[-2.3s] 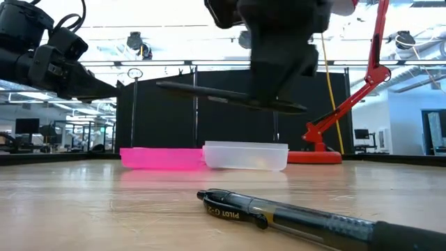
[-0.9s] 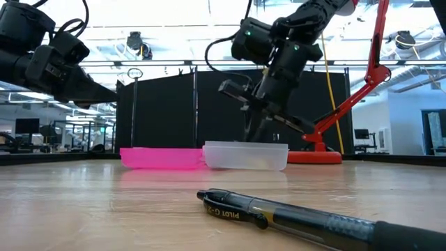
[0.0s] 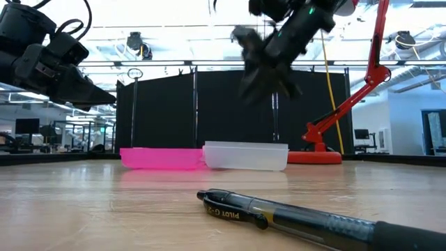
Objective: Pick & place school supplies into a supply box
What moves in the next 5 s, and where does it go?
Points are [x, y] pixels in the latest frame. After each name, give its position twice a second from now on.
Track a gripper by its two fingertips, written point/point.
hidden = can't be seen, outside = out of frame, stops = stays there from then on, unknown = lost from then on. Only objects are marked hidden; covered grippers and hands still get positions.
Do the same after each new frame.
black Pilot G-2 pen: [329, 225] [329, 225] [329, 225] [329, 225] [329, 225] [329, 225] [329, 225] [329, 225] [329, 225] [324, 218] [297, 204]
robot's left gripper: [117, 99]/[115, 98] [124, 86]/[123, 85] [121, 106]/[120, 105] [116, 118]/[116, 116] [117, 126]/[117, 125] [131, 93]/[130, 93] [216, 75]/[204, 73] [394, 6]/outside [418, 175]/[375, 212] [291, 211]/[276, 219] [197, 223]/[191, 225]
robot's right gripper: [236, 101]/[243, 107] [271, 26]/[270, 31] [319, 42]/[319, 42] [338, 44]/[338, 44] [349, 28]/[349, 28] [343, 26]/[343, 26] [344, 35]/[344, 35] [344, 35]/[344, 35] [344, 38]/[344, 38] stops

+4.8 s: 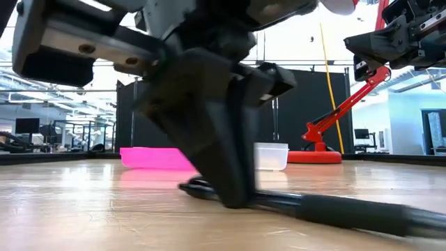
black Pilot G-2 pen: [318, 208] [266, 197] [256, 200] [256, 200] [255, 201] [209, 170] [201, 107] [232, 106] [252, 114] hidden hidden
robot's left gripper: [229, 225]/[221, 229] [196, 216]/[176, 221] [221, 157]/[176, 162] [319, 131]/[286, 138] [284, 199]/[258, 214] [227, 193]/[219, 195] [196, 90]/[190, 90] [245, 106]/[242, 107] [250, 119]/[247, 119] [243, 133]/[243, 133] [213, 64]/[213, 64]
robot's right gripper: [344, 40]/[344, 40] [344, 40]/[344, 40] [344, 40]/[344, 40] [344, 40]/[344, 40] [343, 47]/[343, 47] [343, 47]/[343, 47] [343, 47]/[343, 47] [345, 56]/[345, 56] [344, 47]/[344, 47] [345, 57]/[345, 57] [345, 57]/[345, 57]

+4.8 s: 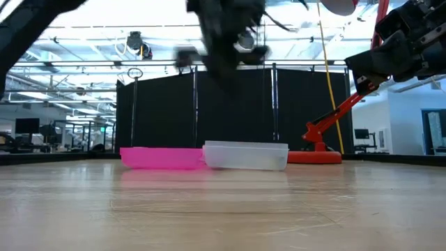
robot's left gripper: [238, 103]/[237, 103] [188, 21]/[188, 20] [130, 6]/[130, 5] [113, 32]/[113, 32] [92, 28]/[92, 28] [99, 51]/[99, 51] [107, 70]/[107, 70] [108, 75]/[107, 74] stops
robot's right gripper: [345, 59]/[345, 59] [335, 60]/[335, 60] [335, 42]/[335, 42] [338, 41]/[338, 41] [352, 31]/[352, 31] [343, 52]/[343, 52] [337, 73]/[337, 73] stops

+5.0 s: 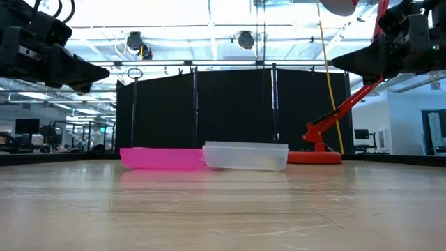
robot's left gripper: [110, 72]/[107, 71] [117, 79]/[116, 78] [118, 93]/[117, 92] [116, 78]/[114, 76] stops
robot's right gripper: [335, 73]/[335, 73] [328, 69]/[328, 69] [325, 62]/[325, 62] [334, 57]/[334, 57] [339, 59]/[339, 59] stops

